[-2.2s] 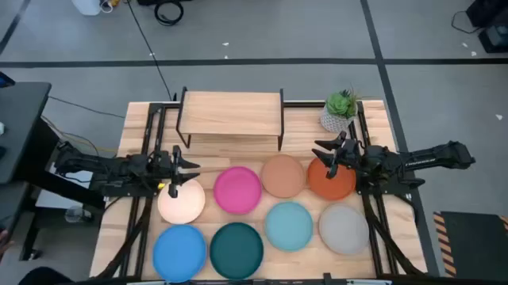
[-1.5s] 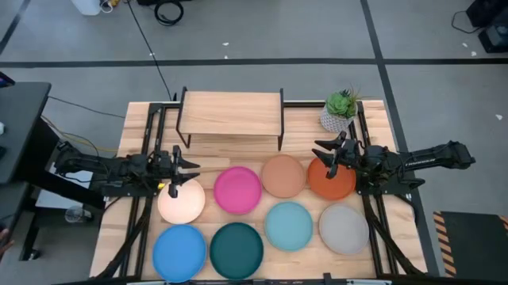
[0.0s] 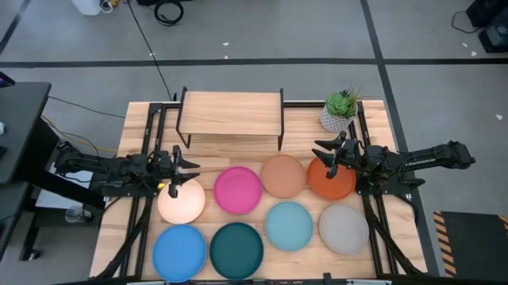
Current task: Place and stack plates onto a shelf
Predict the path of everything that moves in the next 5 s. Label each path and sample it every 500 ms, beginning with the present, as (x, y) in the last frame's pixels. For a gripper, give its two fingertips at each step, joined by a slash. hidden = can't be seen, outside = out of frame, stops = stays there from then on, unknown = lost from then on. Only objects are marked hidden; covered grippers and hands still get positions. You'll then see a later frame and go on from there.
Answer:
orange plate: (331, 177) (331, 177) (331, 177) (331, 177) (331, 177) (331, 177) (327, 179) (323, 180) (319, 181) (287, 158) (263, 123)
tan plate: (283, 176) (283, 176) (283, 176) (283, 176) (283, 176) (283, 176) (280, 175) (276, 174) stops
robot's left gripper: (201, 167)/(200, 174) (199, 164)/(198, 171) (196, 161)/(196, 168) (195, 162)/(194, 169) (193, 154)/(193, 161) stops
robot's right gripper: (312, 148)/(314, 142) (312, 148)/(314, 141) (313, 147)/(315, 140) (307, 156)/(309, 150) (313, 162)/(314, 156) (330, 157)/(333, 151) (331, 156)/(333, 150) (326, 156)/(327, 152) (324, 160)/(324, 160) (299, 134)/(299, 134) (271, 101)/(272, 101)

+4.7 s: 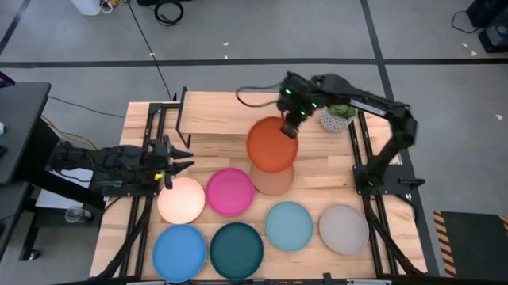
orange plate: (272, 145) (256, 108) stops
pink plate: (229, 192) (229, 192) (229, 192) (229, 192) (229, 192) (229, 191) (228, 189) (227, 187) (231, 182) (248, 142) (254, 107)
robot's left gripper: (194, 155)/(195, 162) (197, 161)/(197, 168) (197, 165)/(197, 172) (200, 167)/(200, 174) (206, 195)/(204, 202) (215, 206)/(212, 213) (215, 206)/(212, 212) (214, 206)/(214, 206) (215, 205)/(215, 205) (234, 163)/(234, 164) (245, 127)/(245, 127)
robot's right gripper: (286, 123)/(286, 122) (272, 93)/(272, 93) (274, 95)/(275, 93) (276, 90)/(278, 85) (259, 120)/(260, 115) (265, 142)/(267, 136) (268, 159)/(270, 153) (269, 165)/(271, 160) (279, 167)/(282, 162) (288, 173)/(291, 169) (291, 168)/(295, 164)

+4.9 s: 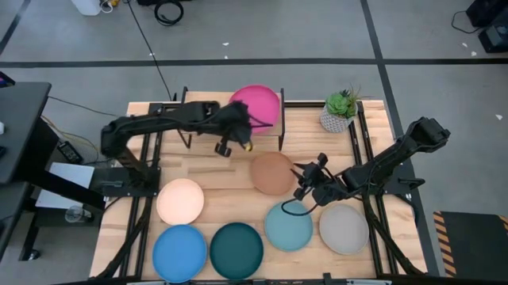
tan plate: (272, 173) (272, 173) (272, 173) (272, 173) (273, 173) (270, 169) (252, 147) (235, 125) (220, 106) (213, 102) (206, 98)
robot's left gripper: (244, 130)/(244, 130) (243, 120)/(242, 123) (250, 147)/(246, 155) (250, 187)/(246, 193) (258, 188)/(254, 193) (257, 182)/(253, 187) (248, 187)/(248, 188) (236, 172)/(236, 172) (218, 124)/(218, 125) (212, 119)/(213, 120) (210, 118)/(210, 119)
robot's right gripper: (291, 168)/(294, 164) (292, 170)/(296, 165) (294, 172)/(297, 167) (293, 172)/(296, 167) (293, 172)/(296, 168) (292, 177)/(295, 172) stops

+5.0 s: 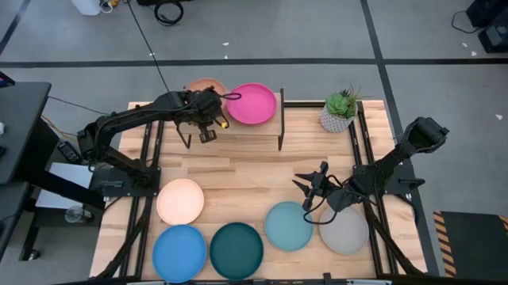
tan plate: (206, 98) (206, 103) (207, 108) stops
cream plate: (180, 201) (180, 201) (180, 201) (180, 201) (180, 201) (180, 201) (180, 201) (180, 202) (179, 202) (179, 202) (189, 187)
robot's left gripper: (210, 118)/(210, 119) (203, 121)/(203, 122) (212, 128)/(212, 128) (212, 130)/(212, 131) (216, 128)/(218, 138) (202, 187)/(205, 195) (199, 221)/(199, 230) (197, 213)/(198, 221) (198, 201)/(203, 208) (200, 201)/(203, 205) (199, 202)/(201, 204)

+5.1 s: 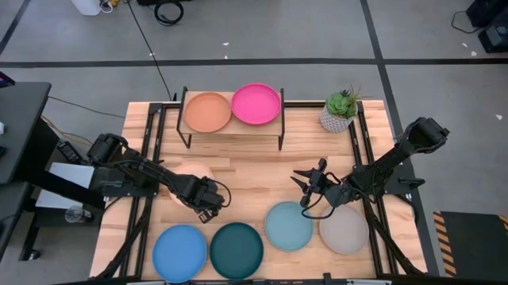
cream plate: (190, 184) (190, 184) (190, 183) (217, 179) (212, 116) (202, 109) (204, 110) stops
robot's left gripper: (199, 201)/(201, 205) (200, 199)/(202, 202) (201, 200)/(201, 200) (221, 201)/(221, 201) (218, 144)/(218, 144) (203, 133)/(203, 133) (211, 127)/(211, 130) (212, 128)/(213, 137) (203, 209)/(202, 217) (197, 225)/(195, 232) (193, 229)/(192, 232)

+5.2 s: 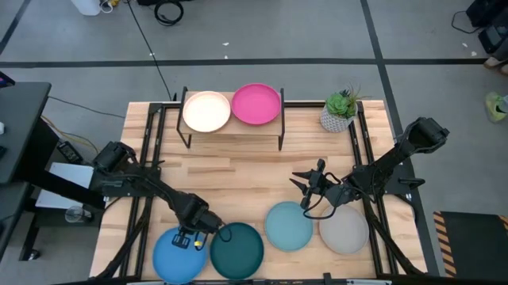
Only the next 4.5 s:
blue plate: (179, 256) (194, 233) (245, 138) (256, 97) (255, 99) (255, 102) (255, 107) stops
robot's left gripper: (187, 229)/(187, 229) (195, 205)/(195, 205) (225, 120)/(225, 120) (233, 89)/(234, 89) (234, 92)/(234, 92) (233, 90)/(236, 92) (240, 94)/(243, 100) (240, 175)/(238, 183) (232, 205)/(233, 212) (237, 220)/(237, 227)

